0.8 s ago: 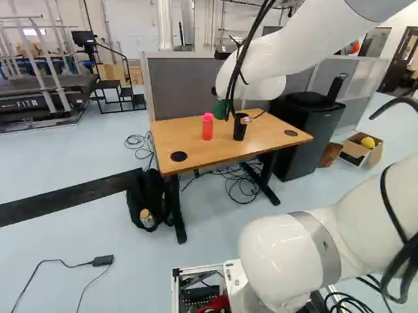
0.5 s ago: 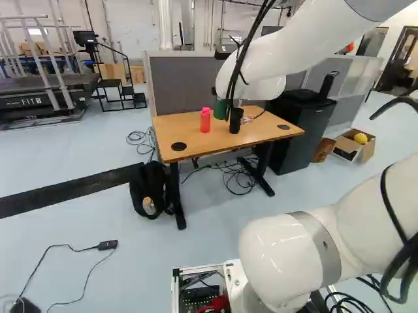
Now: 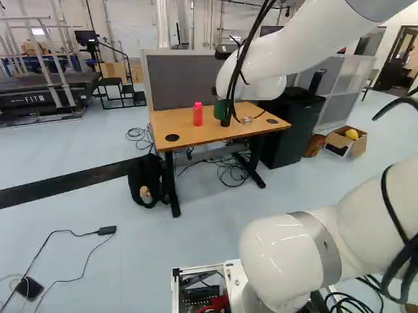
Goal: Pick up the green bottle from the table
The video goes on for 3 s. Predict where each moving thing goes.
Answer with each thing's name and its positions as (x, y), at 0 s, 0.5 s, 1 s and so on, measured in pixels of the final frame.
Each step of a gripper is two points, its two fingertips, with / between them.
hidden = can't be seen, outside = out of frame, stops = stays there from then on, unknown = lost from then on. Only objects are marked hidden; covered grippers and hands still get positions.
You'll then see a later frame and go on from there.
robot's right gripper: (213, 88)/(227, 88) (213, 91)/(227, 91) (214, 100)/(228, 100) (216, 116)/(230, 116) (218, 130)/(232, 130) (220, 137)/(234, 137) (220, 138)/(234, 138)

